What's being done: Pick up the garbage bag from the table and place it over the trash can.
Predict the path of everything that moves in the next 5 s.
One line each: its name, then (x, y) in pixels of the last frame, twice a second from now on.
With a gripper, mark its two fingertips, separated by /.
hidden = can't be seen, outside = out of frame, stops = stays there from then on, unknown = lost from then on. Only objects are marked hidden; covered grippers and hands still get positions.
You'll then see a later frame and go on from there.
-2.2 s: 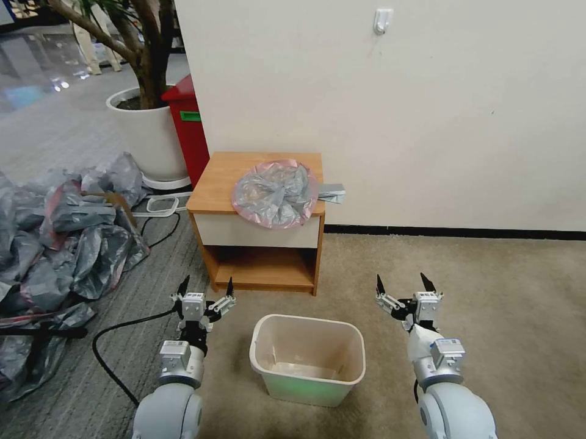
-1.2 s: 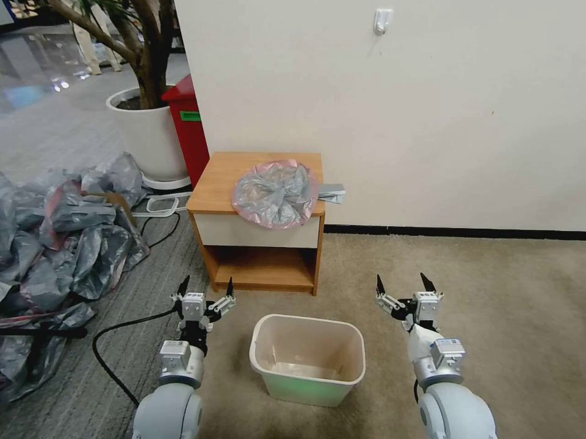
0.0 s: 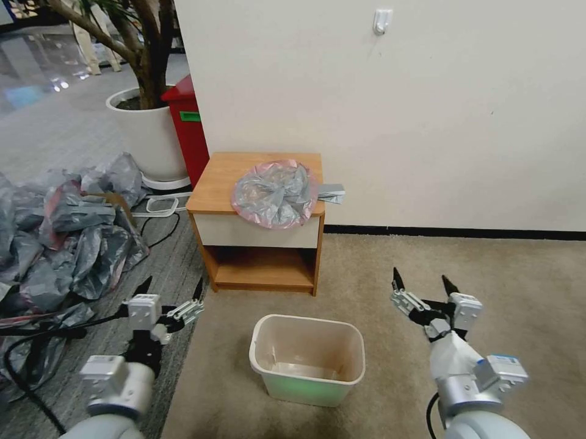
gray garbage bag with pink rim: (277, 194) (277, 194) (277, 194) (277, 194) (277, 194) (277, 198) (271, 217) (267, 272) (271, 333) (268, 351) (269, 352)
robot's left gripper: (152, 277)/(202, 278) (143, 289)/(196, 292) (129, 293)/(184, 296) (120, 295)/(175, 297) (116, 298)/(173, 299) (114, 298)/(172, 300) (119, 297)/(175, 299) (125, 294)/(180, 298) (129, 288)/(184, 292) (131, 285)/(186, 290) (134, 283)/(188, 288)
robot's right gripper: (442, 278)/(395, 270) (410, 260)/(378, 246) (359, 235)/(351, 208) (338, 210)/(331, 183) (334, 201)/(329, 183) (331, 192)/(330, 190) (335, 204)/(335, 204) (316, 239)/(316, 238) (324, 297)/(324, 297) (333, 328)/(331, 324) (351, 340)/(336, 320)

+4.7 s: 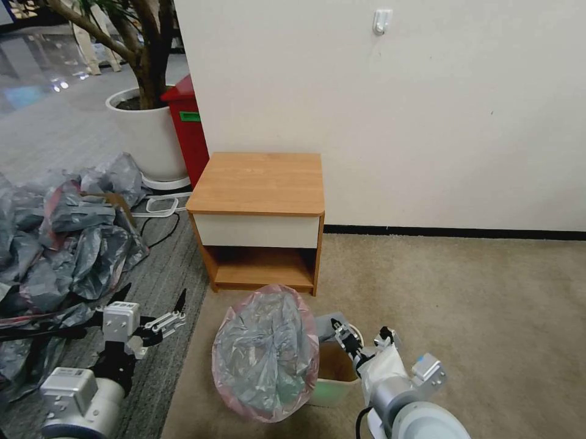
gray garbage bag with pink rim: (269, 352) (269, 352) (269, 352) (269, 352) (269, 352) (273, 353) (279, 355) (284, 357) (283, 352) (278, 344) (277, 335)
cream plastic trash can: (307, 359) (307, 359) (307, 359) (307, 359) (307, 359) (307, 360) (306, 360) (306, 361) (303, 357) (298, 346) (296, 338)
robot's left gripper: (132, 284)/(186, 289) (136, 282)/(189, 288) (160, 285)/(210, 291) (205, 306)/(248, 313) (212, 319)/(253, 326) (224, 320)/(261, 330) (235, 319)/(264, 329) (246, 324)/(270, 333) (255, 328)/(262, 330) (253, 307)/(256, 307) (252, 293)/(255, 294)
robot's right gripper: (340, 332)/(333, 322) (361, 348)/(341, 319) (379, 337)/(356, 305) (404, 310)/(379, 284) (433, 280)/(390, 273) (450, 288)/(404, 281) (443, 292)/(398, 284) (439, 294)/(394, 285) (437, 292)/(392, 284) (361, 301)/(321, 305) (329, 320)/(296, 312)

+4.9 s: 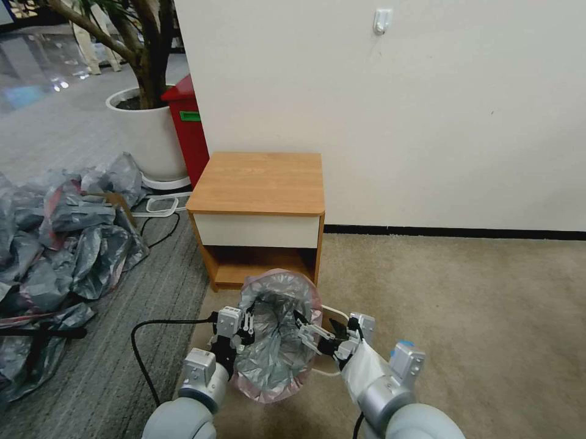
gray garbage bag with pink rim: (277, 336) (277, 332) (276, 331) (286, 325) (296, 320) (302, 319) (302, 316) (293, 309) (293, 301) (295, 294) (297, 286)
cream plastic trash can: (296, 339) (297, 333) (298, 329) (302, 330) (306, 331) (305, 328) (303, 324) (296, 318) (293, 312) (293, 304) (292, 297)
robot's left gripper: (253, 294)/(256, 295) (252, 291)/(255, 291) (252, 293)/(255, 293) (252, 296)/(255, 296) (256, 297)/(259, 298) (253, 295)/(256, 295) (253, 297)/(256, 297) (247, 301)/(250, 300) (242, 290)/(245, 289) (241, 277)/(244, 277) (244, 273)/(247, 272)
robot's right gripper: (331, 321)/(296, 313) (321, 317)/(299, 309) (309, 309)/(306, 308) (328, 291)/(328, 291) (344, 270)/(344, 270) (366, 285)/(365, 285) (375, 279)/(368, 279) (365, 288)/(338, 284) (333, 316)/(297, 316) (325, 320)/(287, 321) (316, 320)/(280, 320)

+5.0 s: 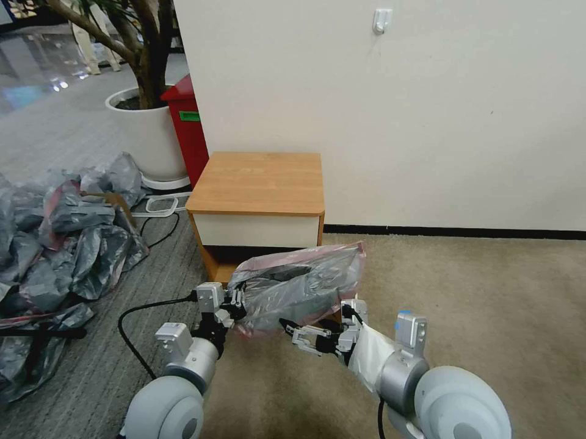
cream plastic trash can: (292, 297) (300, 299) (300, 298) (298, 297) (295, 296) (295, 296) (296, 296) (297, 296) (298, 296) (303, 294) (309, 292)
robot's left gripper: (244, 273)/(247, 272) (252, 279)/(254, 278) (254, 285)/(257, 284) (251, 283)/(253, 283) (247, 279)/(250, 278) (242, 278)/(244, 277) (239, 284)/(241, 282) (246, 283)/(248, 282) (249, 283)/(251, 282) (248, 279)/(250, 278) (263, 274)/(265, 273)
robot's right gripper: (316, 320)/(280, 320) (304, 309)/(283, 310) (294, 306)/(293, 306) (297, 320)/(296, 320) (309, 347)/(309, 347) (325, 339)/(325, 339) (376, 271)/(355, 264) (371, 269)/(340, 249) (362, 268)/(333, 251) (365, 267)/(339, 250) (367, 258)/(341, 242)

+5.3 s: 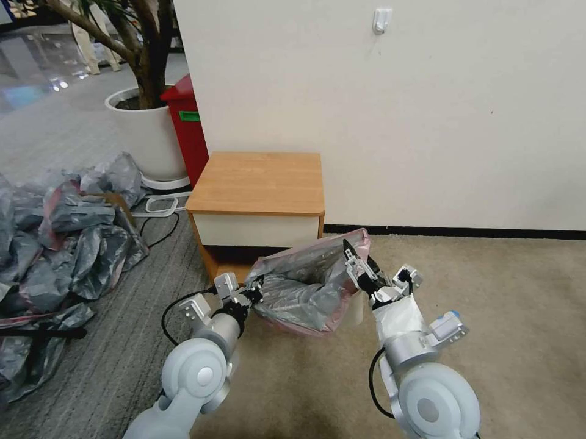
robot's left gripper: (261, 276)/(263, 275) (260, 277)/(263, 275) (261, 280)/(264, 279) (261, 281)/(263, 280) (257, 275)/(259, 273) (264, 277)/(266, 276) (272, 282)/(274, 281) (268, 276)/(270, 274) (268, 275)/(269, 273) (258, 278)/(259, 276) (257, 277)/(258, 276)
robot's right gripper: (364, 256)/(345, 243) (359, 249)/(354, 246) (364, 242)/(364, 241) (373, 247)/(373, 247) (373, 272)/(373, 272) (369, 267)/(368, 267) (370, 276)/(370, 276) (372, 291)/(372, 291) (373, 291)/(373, 291) (401, 268)/(382, 268) (419, 274)/(391, 265)

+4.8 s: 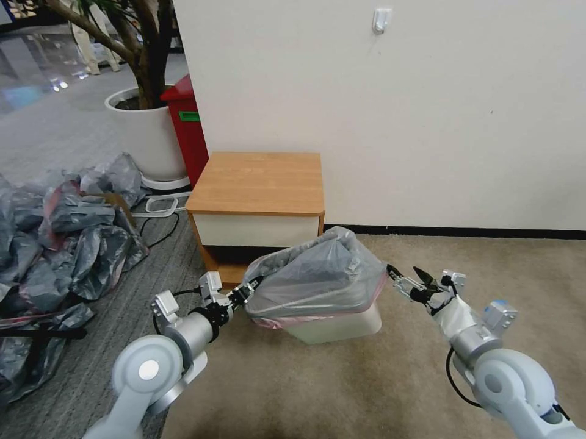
gray garbage bag with pink rim: (315, 280) (303, 280) (296, 289) (296, 290) (300, 291) (305, 290) (306, 288) (308, 287) (308, 289) (308, 288) (301, 293)
cream plastic trash can: (317, 288) (306, 287) (299, 295) (298, 294) (301, 293) (306, 292) (307, 290) (309, 289) (309, 292) (309, 291) (302, 294)
robot's left gripper: (259, 277)/(261, 276) (251, 277)/(252, 275) (247, 276)/(249, 275) (249, 273)/(251, 272) (251, 268)/(253, 268) (259, 268)/(261, 267) (259, 262)/(262, 262) (262, 262)/(264, 262) (264, 263)/(266, 263) (264, 264)/(266, 264) (257, 273)/(259, 272)
robot's right gripper: (417, 268)/(390, 264) (410, 279)/(388, 267) (388, 233)/(359, 238) (285, 257)/(273, 272) (280, 277)/(279, 278) (287, 286)/(287, 286) (287, 287)/(287, 287) (293, 289)/(293, 289) (294, 291)/(294, 291) (294, 294)/(294, 294) (292, 288)/(292, 288)

